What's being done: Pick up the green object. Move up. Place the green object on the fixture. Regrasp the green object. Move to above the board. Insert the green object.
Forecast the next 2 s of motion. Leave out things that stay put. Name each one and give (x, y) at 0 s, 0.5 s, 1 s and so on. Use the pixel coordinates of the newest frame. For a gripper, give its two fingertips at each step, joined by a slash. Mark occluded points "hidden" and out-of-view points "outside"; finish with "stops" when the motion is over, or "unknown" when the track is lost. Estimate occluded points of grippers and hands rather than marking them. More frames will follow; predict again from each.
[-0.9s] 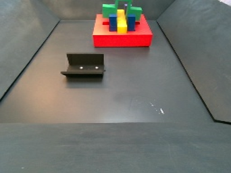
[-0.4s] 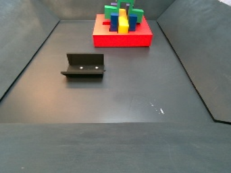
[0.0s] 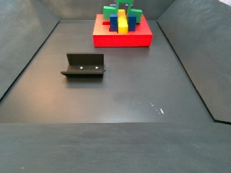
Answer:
green arch-shaped block: (123, 9) (122, 11) (122, 15) (122, 19) (122, 20)
gripper: (118, 0)/(127, 2) (116, 3)/(125, 4) (117, 8)/(126, 8) (117, 14)/(125, 15) (116, 16)/(125, 16)

